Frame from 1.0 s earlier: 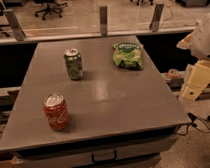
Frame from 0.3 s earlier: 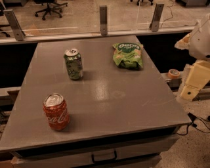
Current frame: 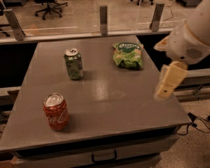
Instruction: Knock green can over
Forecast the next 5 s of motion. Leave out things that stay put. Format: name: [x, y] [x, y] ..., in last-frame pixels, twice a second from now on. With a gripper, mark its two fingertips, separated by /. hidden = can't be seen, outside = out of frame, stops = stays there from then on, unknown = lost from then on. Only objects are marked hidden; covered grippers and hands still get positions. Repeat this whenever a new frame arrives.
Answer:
green soda can: [74, 64] [74, 64] [74, 64] [74, 64] [74, 64] [74, 64] [73, 64] [67, 61] [58, 57] stops
robot gripper: [159, 100]/[157, 96] [119, 92]/[118, 89] [105, 89]/[104, 86] [97, 87]/[95, 84] [85, 83]/[84, 80] [76, 79]/[75, 77] [70, 76]/[69, 74] [59, 69]/[58, 67] [48, 61]/[47, 58] [70, 59]/[69, 57] [92, 57]/[91, 55]

